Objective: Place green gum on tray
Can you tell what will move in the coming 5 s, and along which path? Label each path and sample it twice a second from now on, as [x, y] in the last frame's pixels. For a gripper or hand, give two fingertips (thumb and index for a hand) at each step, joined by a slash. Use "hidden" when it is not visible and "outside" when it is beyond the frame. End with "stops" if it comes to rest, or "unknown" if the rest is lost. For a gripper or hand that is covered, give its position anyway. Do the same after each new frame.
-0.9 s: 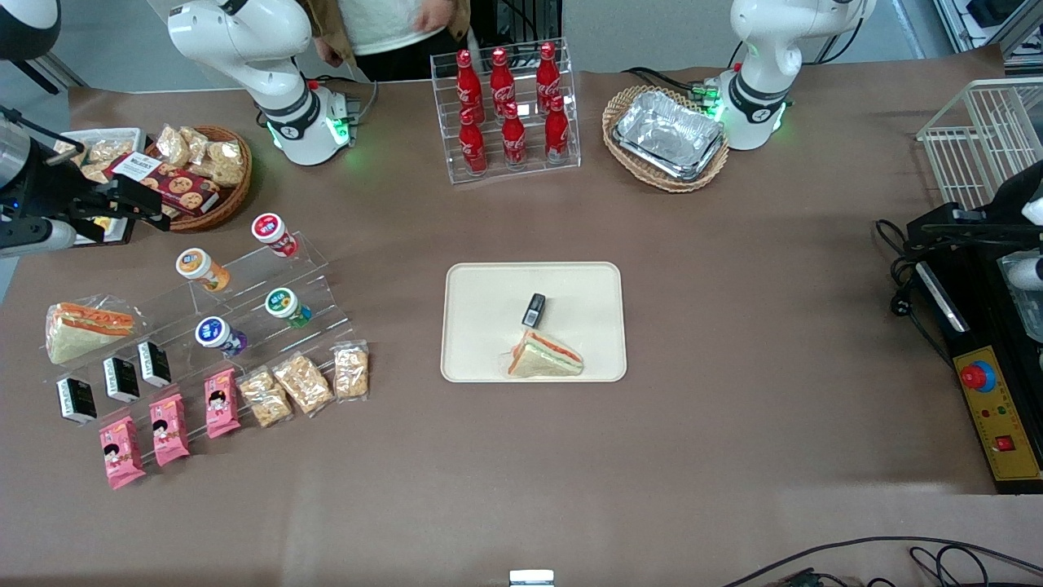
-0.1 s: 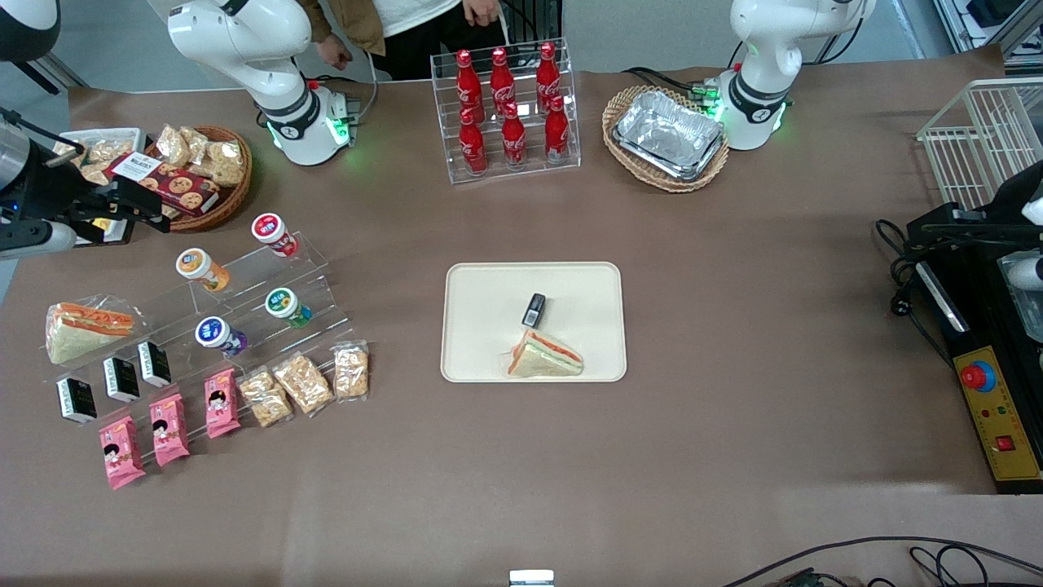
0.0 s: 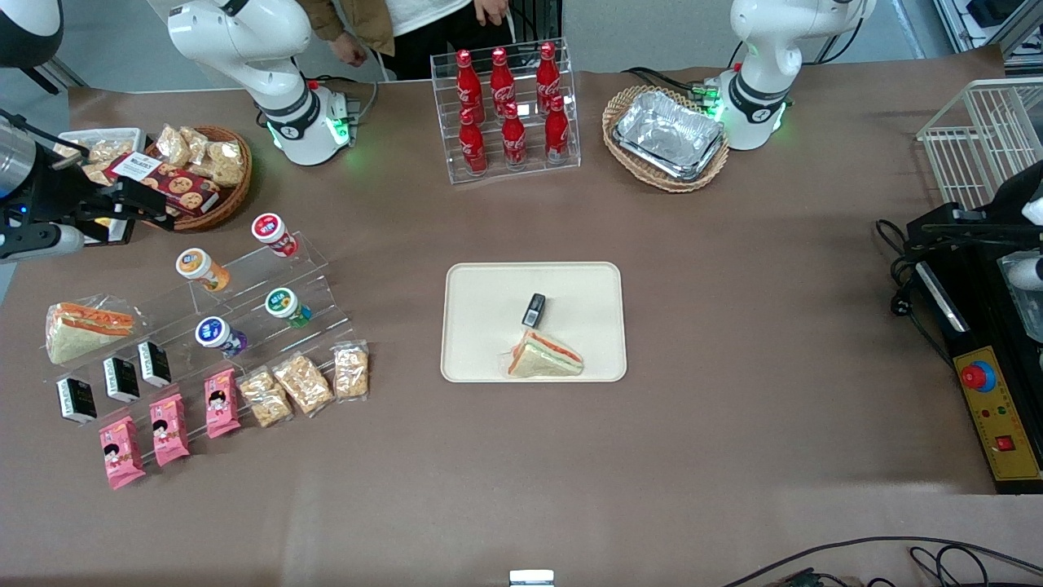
green gum bottle: [288, 307] [288, 307] [288, 307] [288, 307] [288, 307] [288, 307] [288, 307] [260, 283] [260, 240] [368, 218] [445, 241]
hand on the left: [362, 52]/[360, 64] [424, 41]/[422, 54] [420, 36]/[416, 48] [379, 32]/[373, 43] [385, 26]/[380, 36] [393, 24]/[388, 34] [392, 21]/[388, 32] [397, 22]/[391, 33] [408, 25]/[404, 37] outside outside
hand on the right: [481, 18]/[491, 24] [523, 16]/[531, 27] [525, 22]/[533, 34] [504, 30]/[512, 42] [518, 28]/[524, 40] [528, 27]/[535, 39] [512, 28]/[517, 41] [519, 28]/[524, 41] [529, 23]/[534, 34] [527, 25]/[533, 37] [519, 29]/[525, 41]
gripper: [114, 235]/[173, 224] [157, 249]/[211, 239] [214, 273]/[263, 261] [237, 293]/[284, 281] [256, 302]/[301, 291] [268, 311]/[311, 300] [278, 311]/[305, 303] [240, 282]/[270, 272] [216, 235]/[250, 225] [362, 186]/[397, 184] [447, 238]/[477, 239]

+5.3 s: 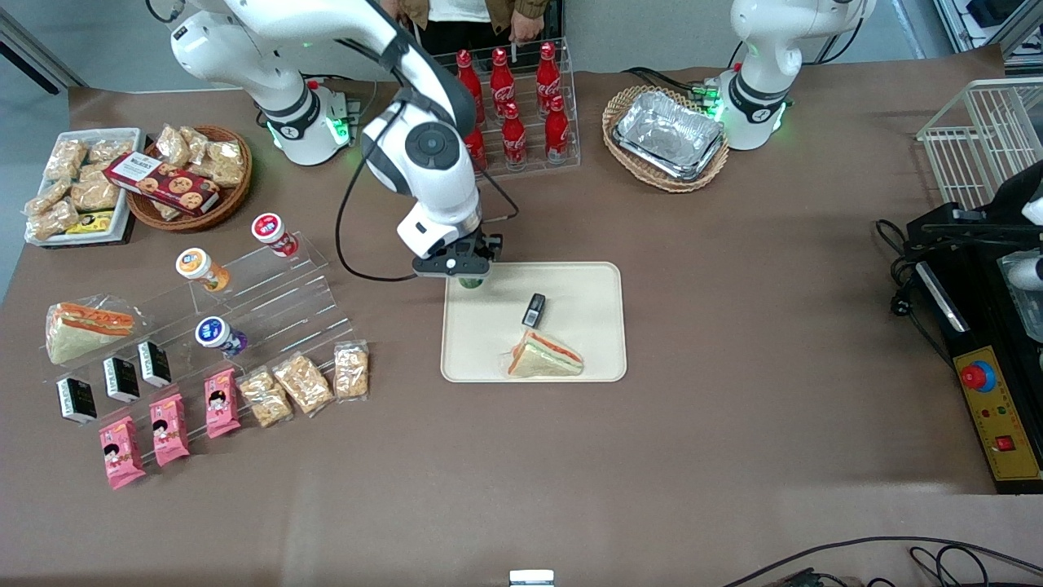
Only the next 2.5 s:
gripper: [458, 265]/[486, 265] [463, 280]/[489, 281] [459, 281]/[492, 281] [442, 288]/[485, 289] [351, 286]/[400, 283] [233, 253]/[286, 247]

